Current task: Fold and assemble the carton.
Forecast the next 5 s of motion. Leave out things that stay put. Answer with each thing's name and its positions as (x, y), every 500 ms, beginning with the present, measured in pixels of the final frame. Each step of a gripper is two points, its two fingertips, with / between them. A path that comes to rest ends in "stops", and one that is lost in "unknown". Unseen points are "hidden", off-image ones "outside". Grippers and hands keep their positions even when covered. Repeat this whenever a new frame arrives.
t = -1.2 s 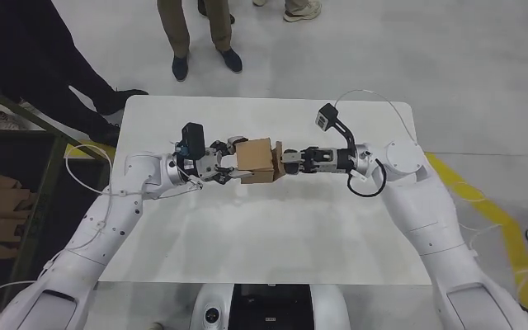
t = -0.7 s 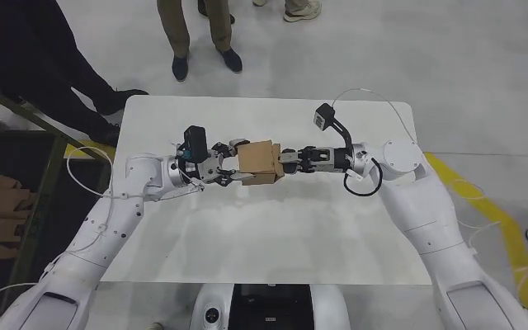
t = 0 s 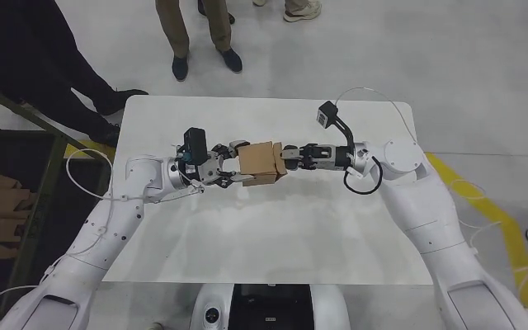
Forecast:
robot's left gripper: (250, 144)/(255, 178) (253, 146)/(258, 181) (247, 140)/(254, 174) (245, 138)/(252, 172) (246, 140)/(254, 174) (248, 142)/(255, 176) (249, 149)/(256, 178) (251, 155)/(259, 186) (235, 137)/(248, 183) (206, 117)/(228, 154) (181, 117)/(209, 143)
robot's right gripper: (280, 155)/(280, 156) (274, 156)/(274, 157) (277, 155)/(278, 157) (276, 161)/(276, 161) (277, 157)/(277, 157) (274, 161)/(274, 161) (287, 156)/(287, 156) (288, 168)/(288, 168) (290, 164)/(290, 164) (310, 140)/(313, 138) (327, 138)/(351, 122)

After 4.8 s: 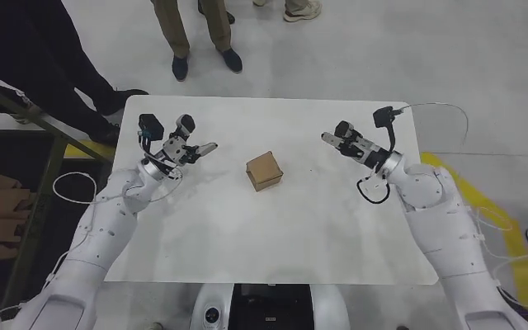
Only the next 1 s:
robot's left gripper: (191, 118)/(217, 146) (170, 113)/(200, 137) (168, 113)/(199, 136)
robot's right gripper: (322, 137)/(335, 128) (333, 136)/(370, 112) (337, 132)/(377, 109)

